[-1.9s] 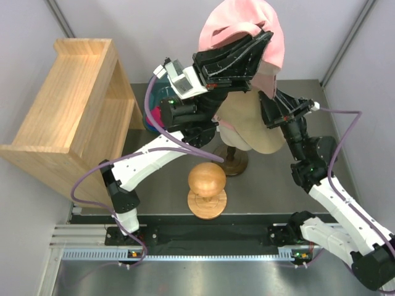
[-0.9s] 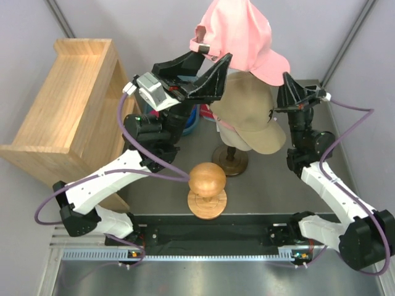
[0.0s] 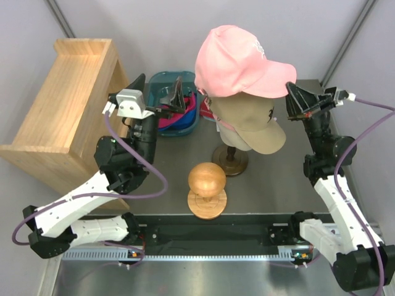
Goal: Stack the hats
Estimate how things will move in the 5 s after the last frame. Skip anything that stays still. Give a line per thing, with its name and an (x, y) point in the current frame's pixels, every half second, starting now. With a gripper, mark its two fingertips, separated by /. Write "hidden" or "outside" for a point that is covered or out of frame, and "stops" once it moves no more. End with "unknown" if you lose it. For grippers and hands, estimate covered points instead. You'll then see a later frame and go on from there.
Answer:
light pink cap: (239, 65) (242, 81) (249, 88) (251, 91) (250, 91) (250, 98) (251, 104) (251, 105) (258, 100) (262, 97) (262, 97)
robot's left gripper: (145, 74)/(178, 76) (150, 69)/(178, 70) (171, 68)/(195, 69) (184, 71)/(205, 72) (191, 81)/(209, 82) (190, 89)/(207, 90) (190, 95)/(207, 97) (187, 99)/(205, 101) (177, 116)/(197, 119) (164, 139)/(183, 143) (172, 116)/(192, 119)
robot's right gripper: (287, 82)/(287, 82) (285, 99)/(285, 99) (287, 114)/(286, 114) (287, 119)/(287, 119) (286, 119)/(286, 119) (285, 129)/(285, 129) (282, 138)/(282, 138) (283, 138)/(283, 139) (281, 138)/(290, 155) (285, 134)/(295, 150) (303, 118)/(315, 132)

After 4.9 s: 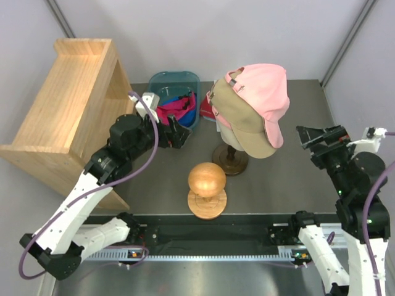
light pink cap: (262, 97) (261, 97) (261, 97) (263, 91) (260, 82) (256, 87) (254, 89) (252, 93) (253, 93) (252, 94) (249, 96)
robot's left gripper: (170, 127)/(190, 130) (181, 76)/(201, 79) (189, 65)/(209, 67) (194, 64)/(214, 66) (197, 60)/(217, 61) (200, 68)/(218, 67) (202, 89)/(215, 86) (202, 92)/(212, 90) (201, 93)/(211, 91) stops
robot's right gripper: (298, 126)/(310, 140) (292, 86)/(304, 94) (282, 82)/(289, 85) (284, 77)/(284, 77) (280, 66)/(280, 66) (266, 71)/(267, 71) (263, 73)/(265, 73) (270, 77)/(284, 82) (287, 106)/(292, 121) (287, 118)/(288, 132) (284, 110)/(284, 114)

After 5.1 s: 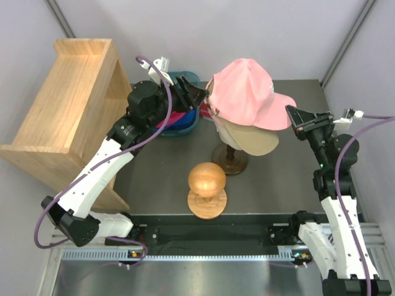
light pink cap: (248, 97) (249, 100) (250, 101) (250, 102) (257, 96) (258, 90) (250, 96) (246, 105) (244, 110) (246, 100) (248, 99)
khaki cap: (243, 115) (244, 116) (245, 116) (245, 116) (250, 110) (252, 103) (246, 110) (243, 120) (241, 125) (243, 115) (244, 114)
mannequin head on dark stand: (236, 133) (236, 133) (236, 133) (236, 133) (239, 128) (240, 124) (238, 128) (236, 134) (234, 137) (235, 131) (235, 131)
robot's left gripper: (196, 94)/(208, 92) (196, 96)/(207, 95) (199, 95)/(210, 94) (201, 97)/(211, 96) (209, 86)/(219, 85) (212, 75)/(222, 75) (196, 88)/(210, 89) (187, 98)/(206, 100) (184, 102)/(203, 107) (187, 93)/(207, 95) (192, 90)/(211, 90)
robot's right gripper: (287, 108)/(287, 109) (288, 112)/(288, 113) (289, 117)/(289, 117) (285, 124)/(286, 124) (290, 121)/(290, 121) (292, 113)/(292, 113) (285, 117)/(285, 117) (280, 124)/(288, 137) (280, 127)/(289, 140) (277, 118)/(285, 130) (275, 118)/(284, 129)

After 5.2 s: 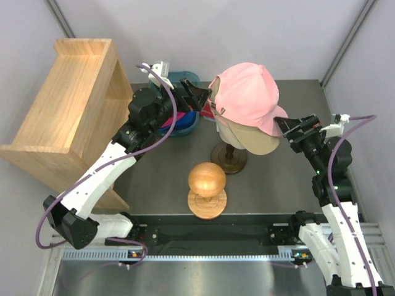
robot's left gripper: (191, 90)/(210, 90) (187, 88)/(206, 86) (174, 108)/(193, 109) (179, 156)/(195, 160) (182, 177)/(195, 178) (180, 184)/(192, 188) (181, 181)/(195, 184) (180, 160)/(197, 162) (172, 157)/(191, 160) (179, 172)/(194, 176) (188, 178)/(202, 180)
robot's right gripper: (276, 118)/(284, 129) (276, 119)/(285, 130) (285, 121)/(294, 131) (299, 119)/(309, 133) (297, 121)/(307, 135) (296, 123)/(306, 137) (293, 125)/(303, 139) (296, 122)/(306, 137) (296, 119)/(306, 134) (290, 122)/(299, 137) (291, 122)/(300, 137)

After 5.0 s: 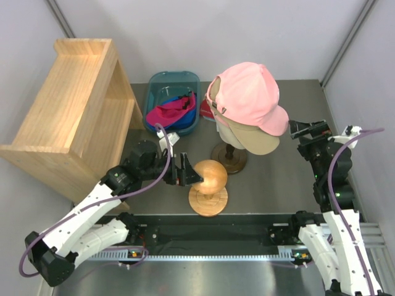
magenta cap: (171, 112) (171, 112) (171, 112) (171, 112) (171, 112) (171, 112) (171, 112) (172, 111) (186, 91) (179, 56) (160, 27)
robot's left gripper: (188, 177)/(202, 179) (188, 162)/(204, 165) (177, 146)/(197, 146) (158, 107)/(178, 106) (176, 100)/(192, 102) (182, 101)/(194, 102) (186, 104)/(193, 105) (192, 103)/(192, 103) (184, 73)/(184, 73) (168, 36)/(168, 36) outside
robot's right gripper: (291, 121)/(300, 136) (291, 120)/(301, 135) (293, 119)/(303, 135) (302, 118)/(311, 134) (304, 118)/(313, 136) (307, 119)/(316, 137) (307, 121)/(316, 139) (311, 123)/(320, 141) (315, 116)/(327, 133) (315, 98)/(323, 111) (294, 58)/(293, 66)

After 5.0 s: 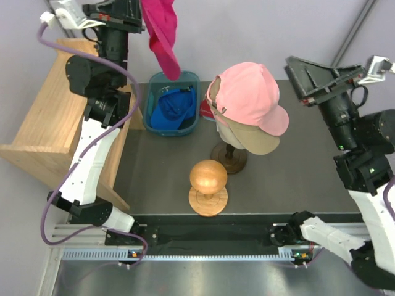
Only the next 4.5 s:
magenta cap: (158, 25) (162, 22) (192, 9) (181, 13) (185, 15) (191, 22) (175, 29) (161, 32) (157, 33) (154, 39)
robot's left gripper: outside outside outside outside outside outside outside outside (183, 2)/(183, 2) (171, 19)/(171, 19)
robot's right gripper: (288, 57)/(286, 65) (199, 41)/(197, 56) (221, 19)/(200, 37) (225, 32)/(205, 50) (221, 39)/(203, 58) (224, 40)/(203, 57) (232, 40)/(210, 55) (225, 33)/(202, 49) (220, 34)/(198, 52) (235, 34)/(209, 54)

